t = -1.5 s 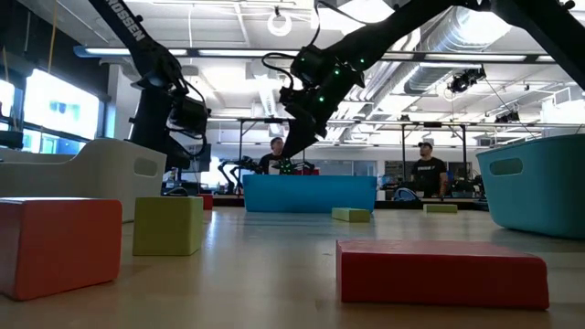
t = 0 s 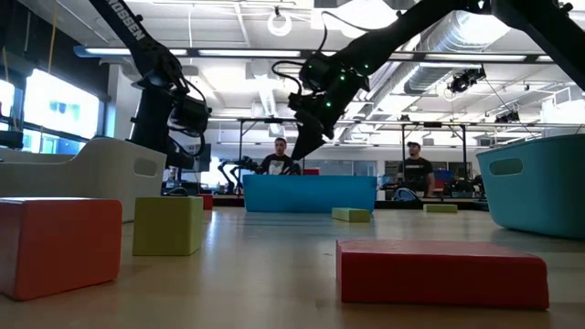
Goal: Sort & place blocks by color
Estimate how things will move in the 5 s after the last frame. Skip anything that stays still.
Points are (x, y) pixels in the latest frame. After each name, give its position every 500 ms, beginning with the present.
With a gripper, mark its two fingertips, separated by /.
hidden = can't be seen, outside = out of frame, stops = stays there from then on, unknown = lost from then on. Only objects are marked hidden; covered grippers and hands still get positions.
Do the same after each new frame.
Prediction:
small orange cube: hidden hidden hidden hidden hidden hidden (164, 195) (178, 154) (200, 106) (222, 58) (233, 47)
robot's left gripper: (126, 194)/(137, 197) (135, 190)/(143, 191) (139, 184)/(144, 184) (135, 184)/(153, 185) (125, 196)/(146, 200) (134, 198)/(148, 200) (149, 192)/(159, 191) (176, 155)/(183, 149) (204, 104)/(207, 92) (226, 65)/(225, 52) (237, 51)/(236, 38)
robot's right gripper: (293, 158)/(296, 158) (292, 158)/(295, 158) (288, 157)/(291, 158) (287, 157)/(290, 157) (287, 156)/(290, 157) (287, 157)/(290, 157) (286, 156)/(289, 157) (269, 144)/(274, 147) (238, 86)/(245, 92) (224, 34)/(232, 40) (232, 35)/(243, 36)

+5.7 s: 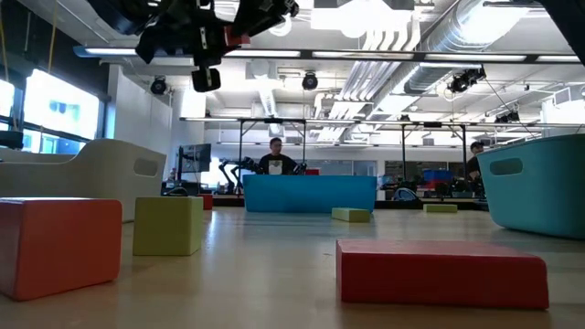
small orange cube: (237, 35) (238, 32) (251, 39) (303, 66) (353, 75) (401, 111) (482, 112) (527, 122) hidden hidden hidden
robot's left gripper: (240, 42)/(239, 29) (243, 38)/(241, 23) (246, 46)/(242, 22) (247, 48)/(242, 22) (247, 48)/(243, 22) (247, 49)/(243, 23) (251, 60)/(250, 36) (257, 67)/(260, 44) (267, 65)/(271, 41) (274, 61)/(279, 35) (273, 60)/(278, 33)
robot's right gripper: (233, 38)/(243, 38) (235, 37)/(240, 38) (242, 46)/(249, 48) (301, 77)/(308, 79) (345, 77)/(353, 77) (405, 123)/(410, 119) (488, 122)/(495, 119) (559, 151)/(566, 150) outside outside outside

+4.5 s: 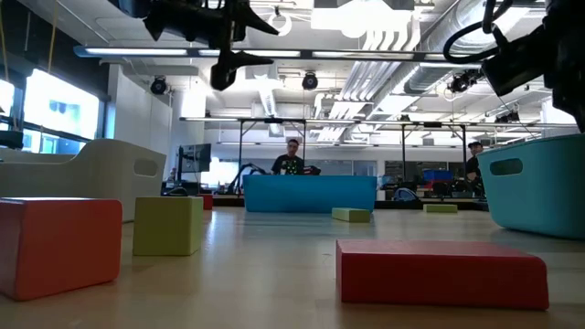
robot's left gripper: (274, 61)/(279, 35) (273, 60)/(278, 33) (273, 60)/(277, 34) (272, 65)/(274, 42) (268, 71)/(271, 50) (264, 78)/(267, 58) (262, 80)/(266, 58) (265, 75)/(268, 52) (267, 71)/(270, 46) stops
robot's right gripper: outside outside outside (580, 137)/outside (550, 88)/outside outside outside outside outside stops

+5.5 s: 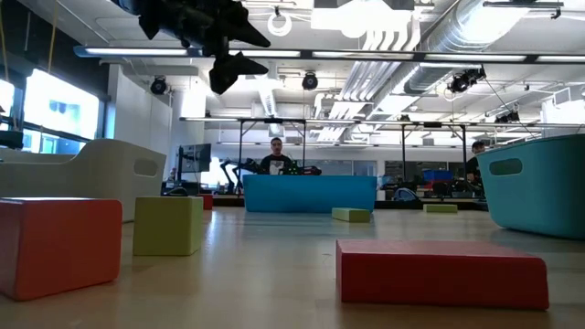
flat red block: hidden hidden (314, 107) (313, 114) (312, 127) (334, 148) (345, 165) hidden hidden hidden hidden
robot's left gripper: (267, 71)/(269, 47) (268, 80)/(272, 64) (257, 93)/(262, 80) (250, 96)/(255, 84) (247, 100)/(254, 85) (243, 103)/(254, 85) (246, 92)/(256, 69) (243, 75)/(250, 45) (230, 57)/(235, 19) (184, 77)/(185, 36) (173, 94)/(162, 59)
robot's right gripper: outside outside (346, 112)/(369, 124) (285, 99)/(296, 109) (304, 123)/(310, 128) (328, 145)/(331, 146) (339, 164)/(343, 165) (339, 165)/(344, 165) (329, 144)/(336, 145) (332, 109)/(342, 113) (331, 101)/(341, 106)

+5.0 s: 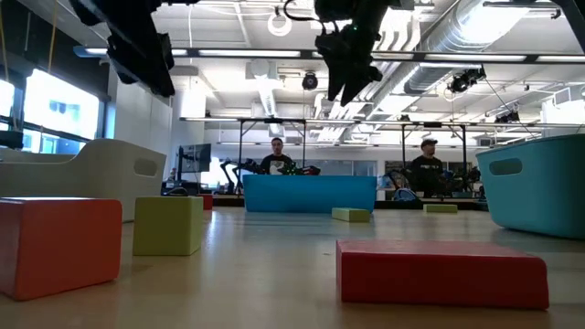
green cube: (168, 226) (168, 226) (168, 226) (168, 226) (172, 221) (240, 180) (258, 141) (236, 118) (159, 119) (68, 147) (47, 159)
robot's left gripper: (173, 94)/(162, 59) (183, 153)/(163, 131) (176, 193)/(146, 182) (191, 225)/(164, 225) (185, 238)/(174, 239) (246, 194)/(247, 189) (260, 150)/(266, 146) (241, 123)/(248, 121) (158, 121)/(163, 119) (64, 148)/(57, 147) (41, 167)/(28, 167)
robot's right gripper: (331, 101)/(341, 106) (329, 99)/(340, 103) (328, 99)/(340, 103) (329, 100)/(341, 104) (334, 101)/(345, 105) (355, 110)/(363, 108) (378, 120)/(385, 117) (391, 125)/(399, 127) (400, 127)/(408, 128) stops

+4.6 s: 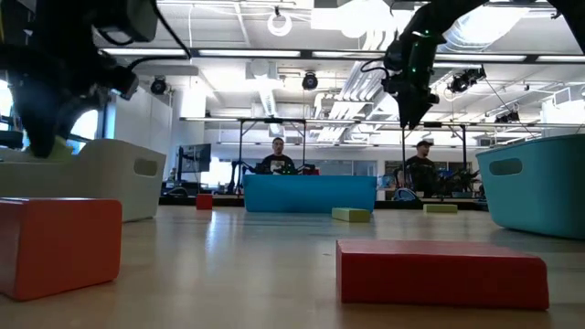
robot's left gripper: (53, 155)/(45, 155) (44, 167)/(31, 167) (46, 169)/(29, 165) (56, 170)/(33, 165) (52, 170)/(27, 165) (52, 170)/(31, 165) (56, 170)/(38, 166) (66, 171)/(54, 167) stops
robot's right gripper: (403, 127)/(410, 129) (398, 122)/(406, 127) (386, 111)/(394, 118) (376, 102)/(386, 110) (374, 83)/(385, 94) (414, 49)/(408, 66) outside/(472, 17) outside outside outside outside

